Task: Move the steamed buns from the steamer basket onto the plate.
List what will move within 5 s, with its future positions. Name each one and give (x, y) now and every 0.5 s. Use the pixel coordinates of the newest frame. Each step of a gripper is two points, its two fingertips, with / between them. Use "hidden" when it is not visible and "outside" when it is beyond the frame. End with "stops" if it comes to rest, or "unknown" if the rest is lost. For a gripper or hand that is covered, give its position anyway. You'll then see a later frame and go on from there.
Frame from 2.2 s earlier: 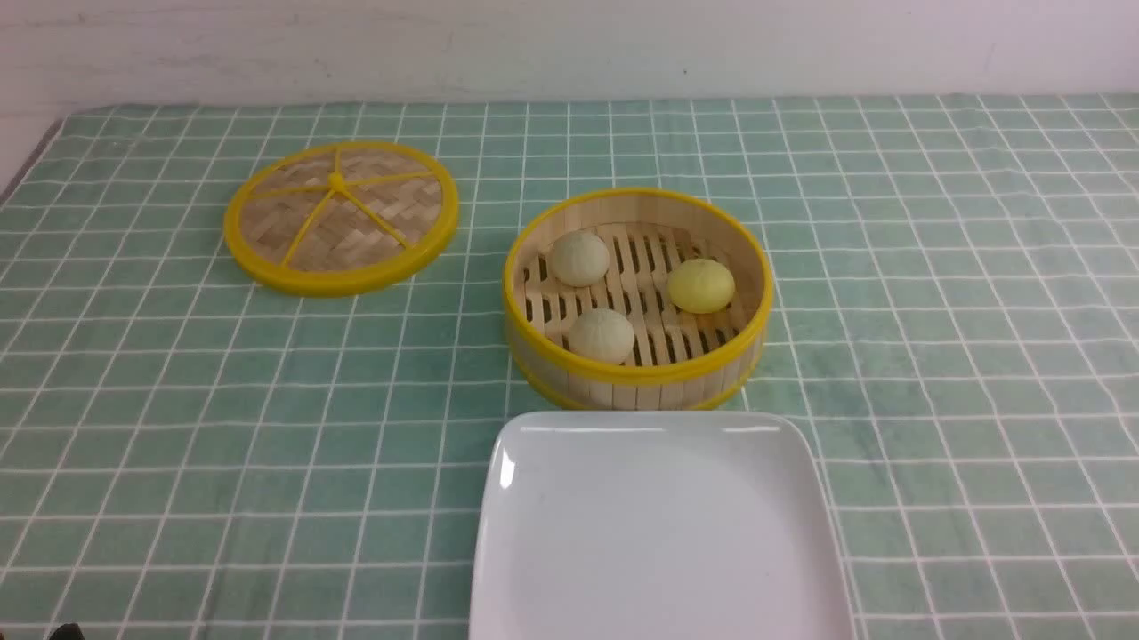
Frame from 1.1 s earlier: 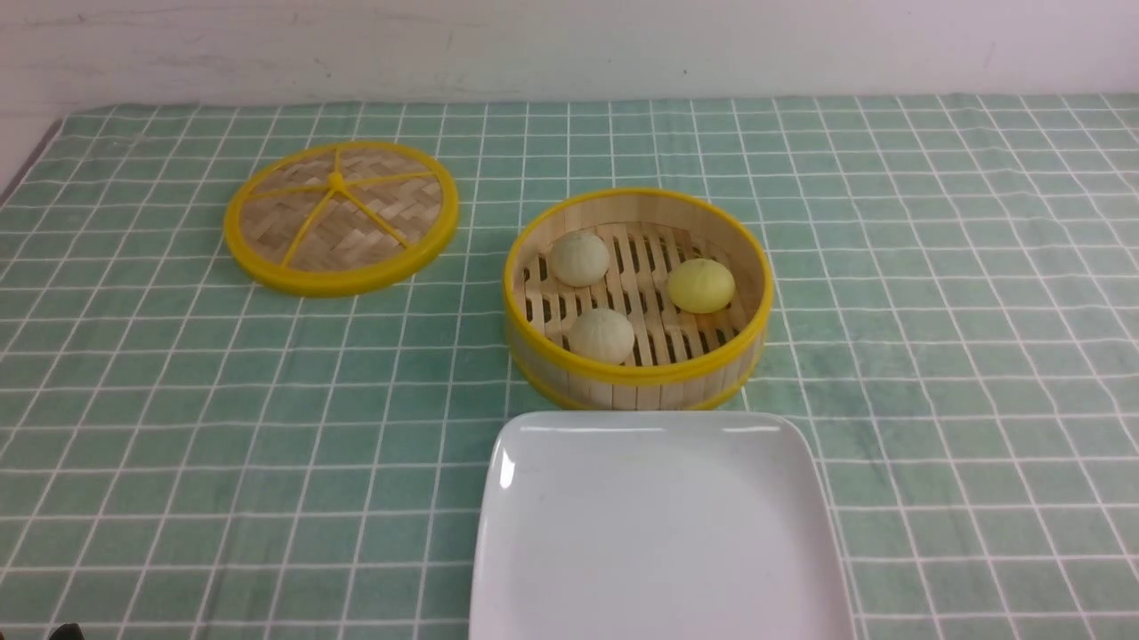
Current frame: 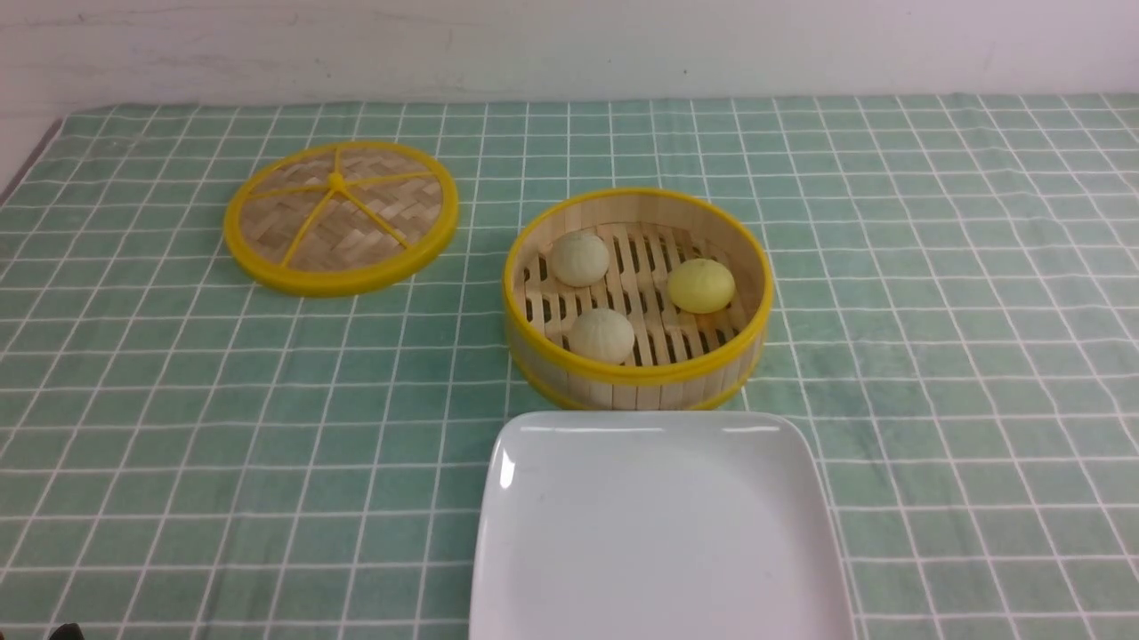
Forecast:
robot's left gripper: outside outside outside outside outside outside outside/(70, 627) (47, 617)/(99, 595) (47, 607)/(91, 580) (12, 571)/(59, 547) (29, 588)/(77, 564)
robot's right gripper: outside outside outside outside outside outside outside outside outside outside (1078, 290)/(1122, 279)

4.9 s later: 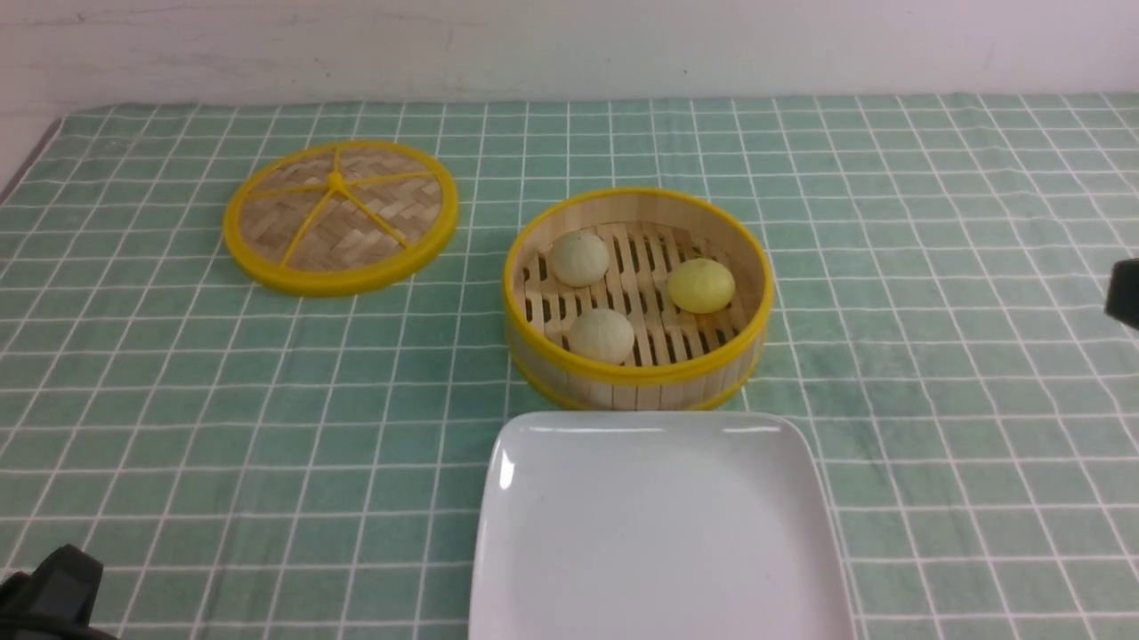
yellow steamed bun: (701, 286) (701, 286) (701, 286) (701, 286) (701, 286) (701, 286) (701, 286) (701, 286) (702, 225) (728, 127) (776, 183)
robot's left gripper: (28, 587)/(76, 562) outside/(30, 518) outside/(5, 342) (111, 216)/(171, 204) (281, 185)/(327, 182) (331, 223)/(371, 221) (337, 227)/(377, 226) (337, 234)/(378, 234) (337, 236)/(377, 238) stops
robot's right gripper: (1107, 288)/outside (1033, 196)/(1065, 174) (1017, 106)/(1043, 88) (985, 99)/(1005, 82) (869, 193)/(888, 169) (755, 215)/(778, 190) (707, 272)/(727, 248) (689, 290)/(708, 267) (686, 256)/(687, 254) (719, 69)/(723, 66) (789, 157)/(794, 155)

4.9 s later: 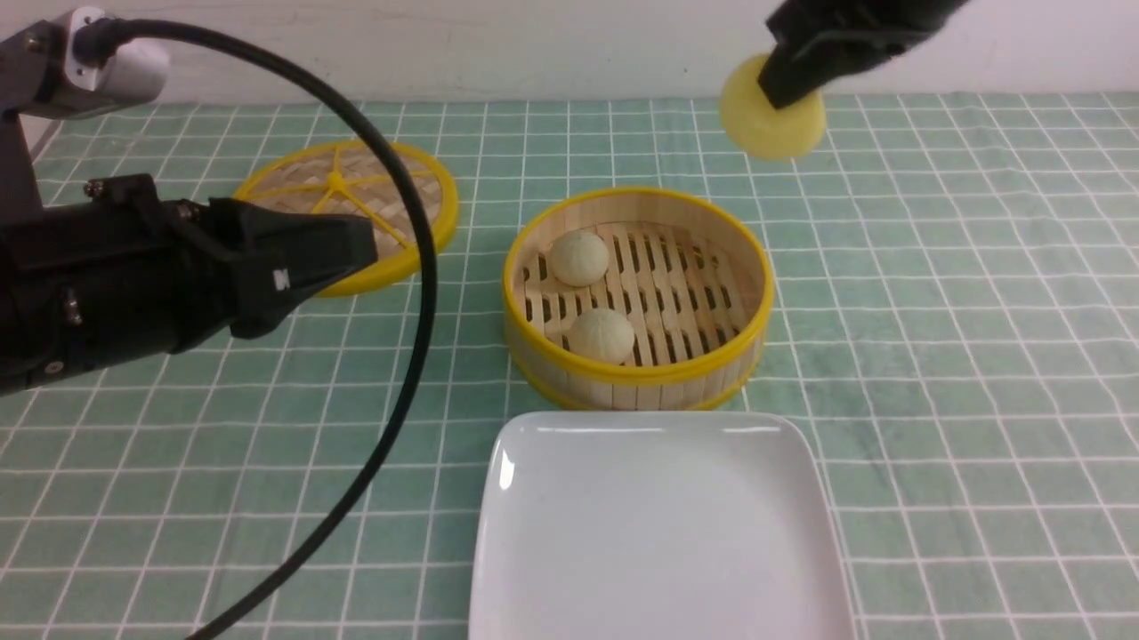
yellow steamed bun: (772, 108) (790, 484) (749, 489) (749, 493) stops
robot's left gripper: (340, 238)/(370, 240) (341, 238)/(370, 240) (341, 238)/(370, 240) (341, 238)/(370, 240) (343, 253)/(372, 256) (350, 261)/(378, 265) (392, 303)/(417, 305) (417, 242)/(444, 245) (530, 263)/(573, 279) (538, 272)/(582, 284) (558, 273)/(601, 285)
robot's right gripper: (770, 97)/(774, 96) (780, 468)/(783, 464) (737, 479)/(742, 474) (719, 466)/(751, 431) (701, 212)/(747, 173) (667, 257)/(709, 224) (707, 205)/(754, 167) (795, 72)/(858, 26) outside outside outside

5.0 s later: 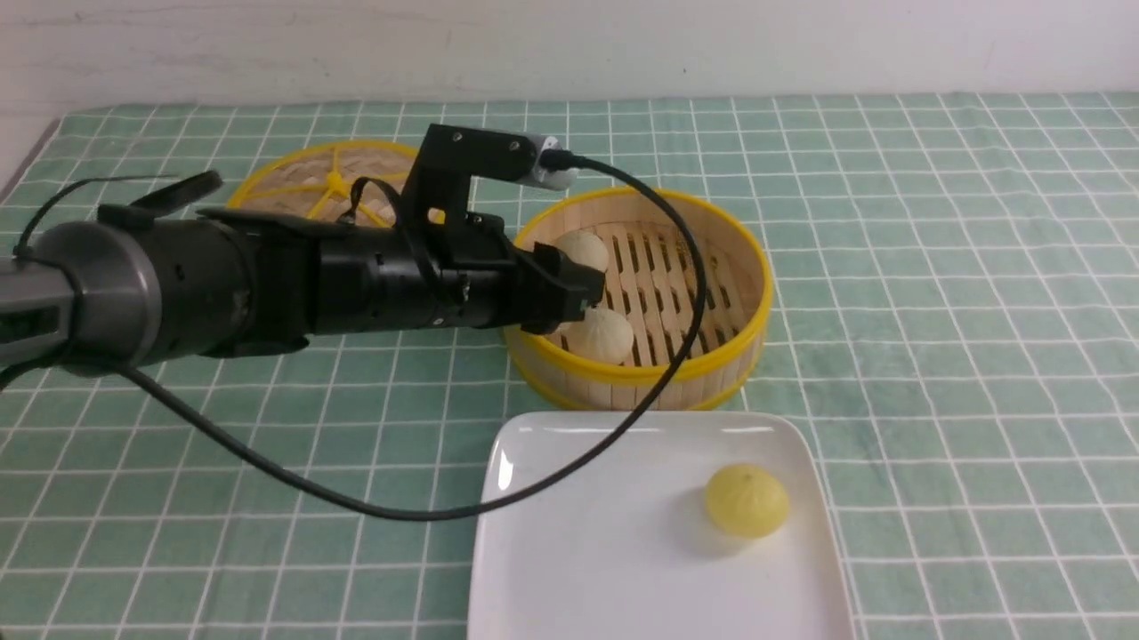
white steamed bun: (602, 336) (602, 336) (602, 336) (602, 336) (600, 335) (592, 330) (595, 332) (601, 337) (607, 341) (600, 274) (561, 308)
robot's left gripper: (558, 273)/(601, 285) (557, 267)/(601, 274) (507, 185)/(556, 193) (562, 298)/(602, 305) (598, 302)/(634, 318) (590, 309)/(622, 327) (592, 263)/(624, 281) (587, 304)/(622, 323) (593, 338)/(616, 349) (605, 257)/(608, 258) (563, 283)/(566, 285)

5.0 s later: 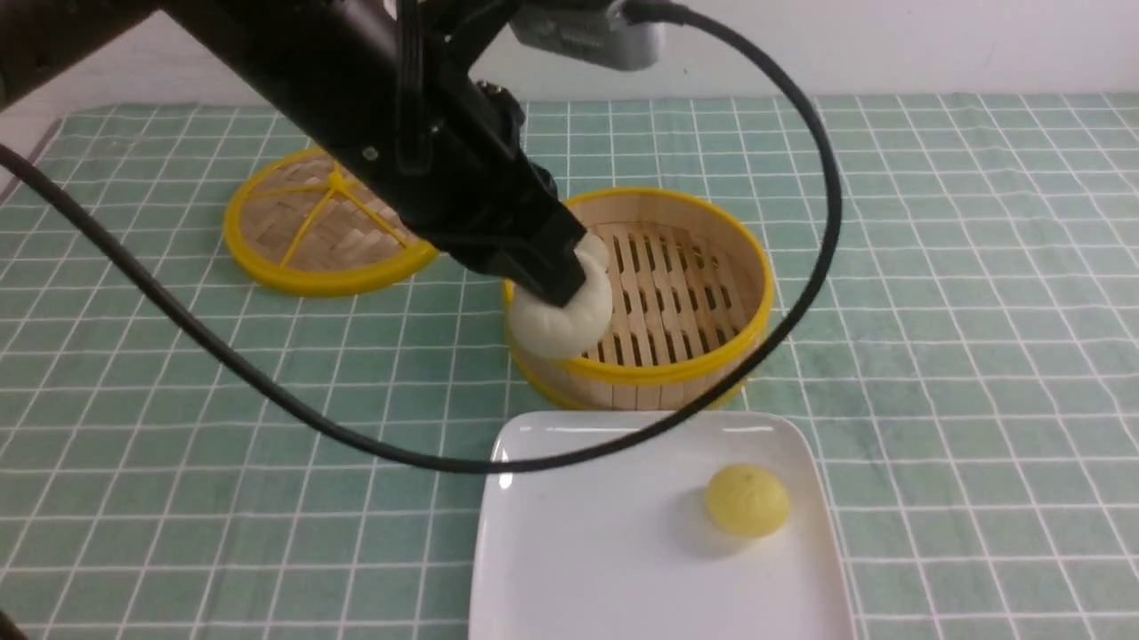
white steamed bun: (561, 308) (618, 432) (652, 505) stops
white steamed bun: (578, 258) (578, 258) (578, 258) (578, 258) (578, 258) (578, 258) (578, 258) (578, 258) (578, 258) (578, 243) (577, 224)
robot's left gripper: (563, 283)/(566, 285) (627, 476)/(630, 478) (649, 485)/(651, 486) (637, 464)/(663, 483) (627, 243)/(671, 269) (470, 93)/(517, 111) (494, 119)/(538, 134) (542, 179)/(582, 190) (561, 231)/(596, 243) (564, 232)/(599, 244) (581, 248)/(584, 249)

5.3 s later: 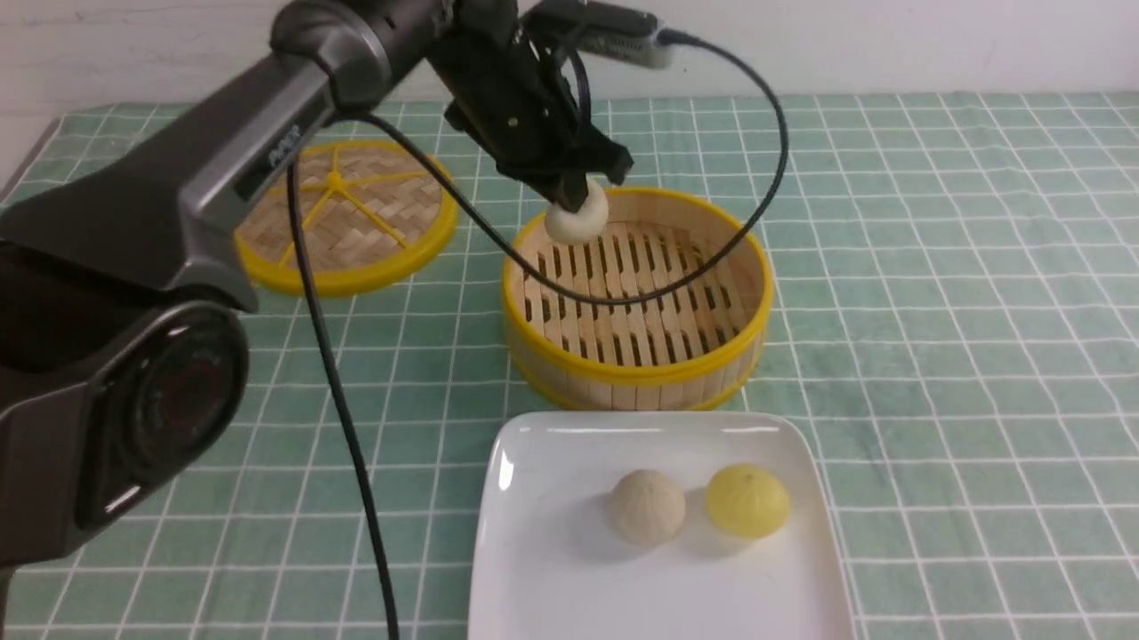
white steamed bun: (577, 213) (565, 110) (538, 256) (529, 517) (539, 521) (548, 525) stops
robot's left gripper: (574, 203)/(577, 204) (583, 20)/(589, 20) (497, 214)/(503, 214) (522, 494)/(527, 496) (542, 493)/(546, 495) (526, 487)/(569, 507) (519, 170)/(578, 198) outside/(405, 15) outside outside outside

